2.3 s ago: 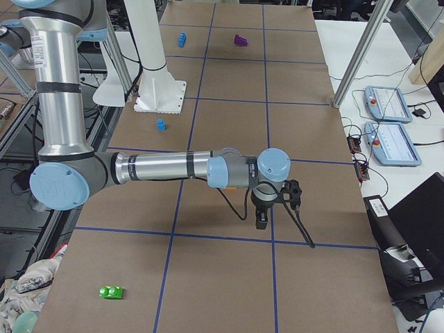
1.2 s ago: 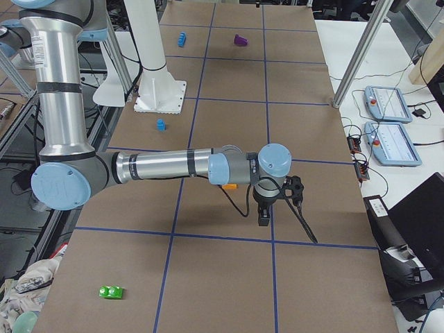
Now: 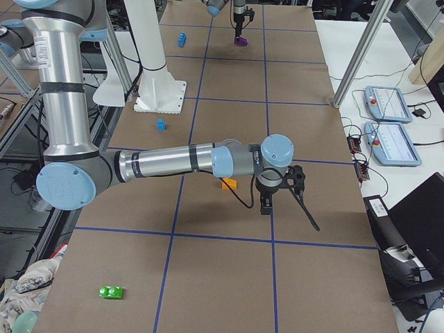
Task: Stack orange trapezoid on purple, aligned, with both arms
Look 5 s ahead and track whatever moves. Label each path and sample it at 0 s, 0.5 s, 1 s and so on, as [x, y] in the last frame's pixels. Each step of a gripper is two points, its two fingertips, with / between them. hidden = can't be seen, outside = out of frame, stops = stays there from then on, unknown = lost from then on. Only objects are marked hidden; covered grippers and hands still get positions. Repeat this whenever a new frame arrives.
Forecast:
purple trapezoid block: [241, 41] [241, 41] [246, 44] [254, 51] [255, 78] [256, 95] [254, 98] stops
robot's left gripper: [239, 37]/[237, 43] [239, 42]/[238, 45] [241, 43]/[240, 45] [254, 52]/[252, 55] [257, 77]/[255, 79] [254, 95]/[251, 98] [254, 96]/[249, 102] [262, 88]/[256, 97] stops
robot's right gripper: [262, 187]/[264, 210] [263, 184]/[265, 207] [263, 185]/[265, 208] [262, 185]/[265, 208] [262, 182]/[264, 205] [259, 174]/[261, 195] [259, 162]/[260, 182] [250, 154]/[250, 172] [237, 162]/[237, 179] [228, 170]/[228, 187] [227, 177]/[227, 189]

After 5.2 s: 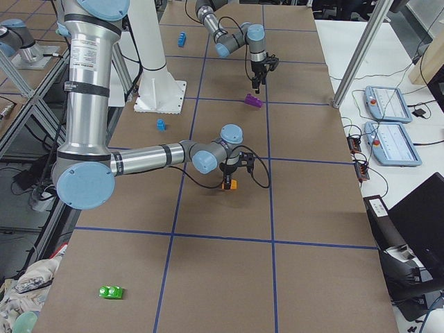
orange trapezoid block: [229, 184] [237, 155] [245, 127] [252, 102] [251, 98] stops
robot's left gripper: [263, 86]/[257, 94] [264, 77]/[258, 84] [263, 55]/[257, 62] [263, 40]/[258, 47] stops
robot's right gripper: [226, 181]/[226, 188] [235, 163]/[235, 169] [252, 124]/[252, 130] [248, 96]/[246, 100] [248, 90]/[246, 93] [249, 92]/[247, 96] stops

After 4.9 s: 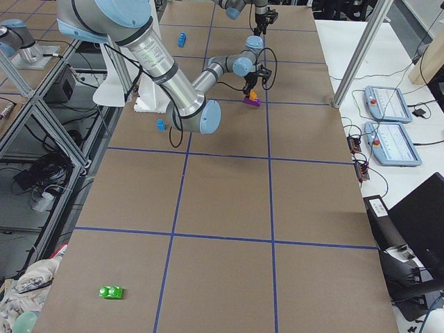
robot's left gripper: [263, 37]/[257, 44] [263, 38]/[257, 45] [263, 38]/[257, 45] [263, 38]/[257, 45] [263, 38]/[257, 45] [266, 30]/[261, 37] [264, 13]/[260, 19] outside/[254, 5] outside/[255, 1] stops
robot's right gripper: [250, 94]/[247, 98] [249, 95]/[246, 98] [247, 95]/[245, 99] [248, 94]/[245, 99] [255, 87]/[249, 97] [271, 88]/[266, 100] [280, 128]/[280, 144] [271, 170]/[272, 191] [268, 192]/[270, 214] [266, 201]/[264, 224] [253, 209]/[251, 234]

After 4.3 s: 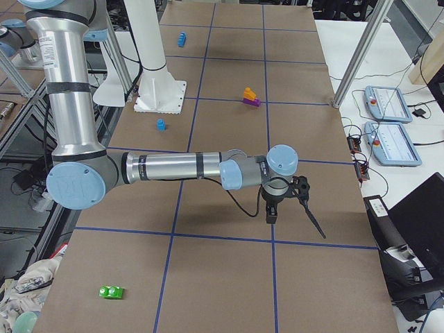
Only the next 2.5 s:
robot's right gripper: [268, 198]/[268, 221] [257, 206]/[255, 230] [252, 208]/[249, 233] [249, 202]/[247, 226] [249, 206]/[248, 231] [249, 207]/[248, 231]

